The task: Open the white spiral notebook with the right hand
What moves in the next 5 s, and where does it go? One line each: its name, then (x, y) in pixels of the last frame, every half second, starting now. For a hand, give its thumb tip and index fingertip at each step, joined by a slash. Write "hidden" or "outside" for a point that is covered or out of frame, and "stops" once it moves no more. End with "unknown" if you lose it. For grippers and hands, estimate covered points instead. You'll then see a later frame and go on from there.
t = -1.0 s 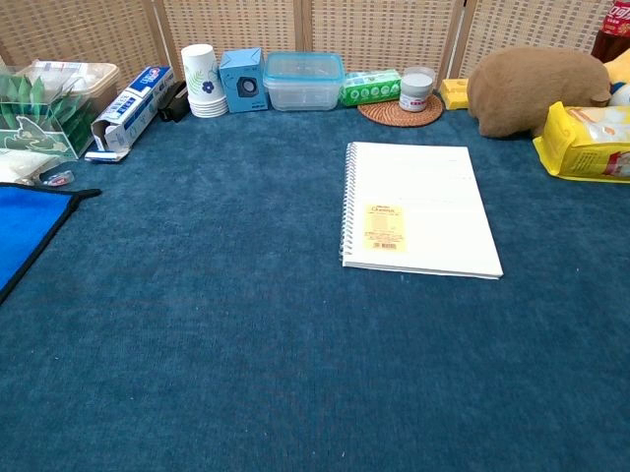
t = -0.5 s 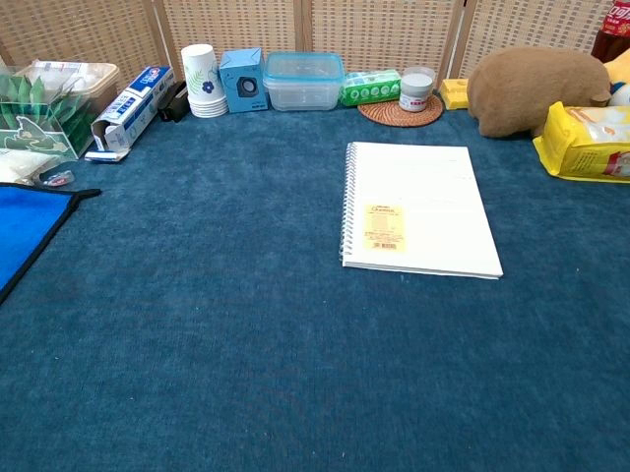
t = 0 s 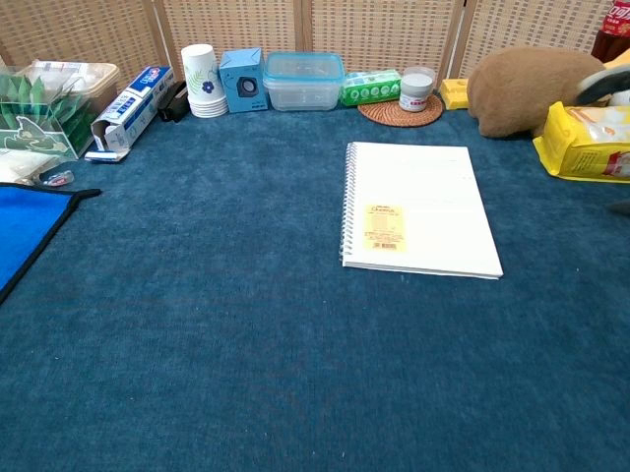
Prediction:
white spiral notebook: (415, 208) (415, 208) (415, 208) (414, 208) (407, 203) (393, 196) (379, 184) (374, 174) (368, 171) (351, 165) (319, 164)
five-fingered robot hand: (607, 207)/(577, 101) (526, 241)/(486, 144) (515, 266)/(473, 173) (507, 276)/(464, 185) (493, 268)/(452, 176) (472, 240)/(441, 142) (441, 194)/(421, 85) (402, 156)/(383, 37) (342, 140)/(322, 24) (292, 113)/(278, 0) (253, 117)/(232, 2)

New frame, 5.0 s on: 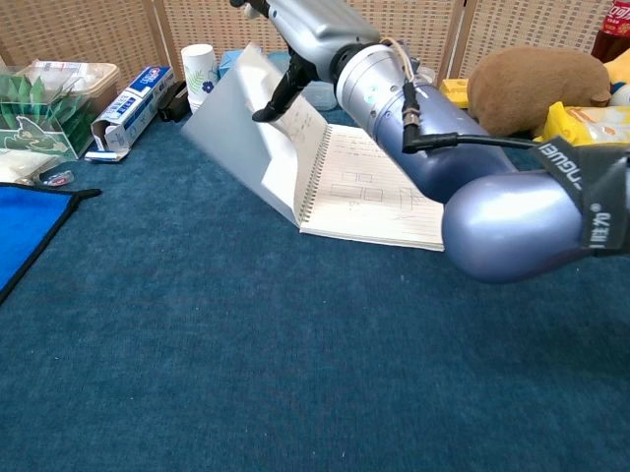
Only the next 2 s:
white spiral notebook: (319, 164) (315, 180) stops
five-fingered robot hand: (253, 117)/(232, 2) (275, 117)/(254, 0) (377, 122)/(359, 7) (560, 157)/(550, 43) outside

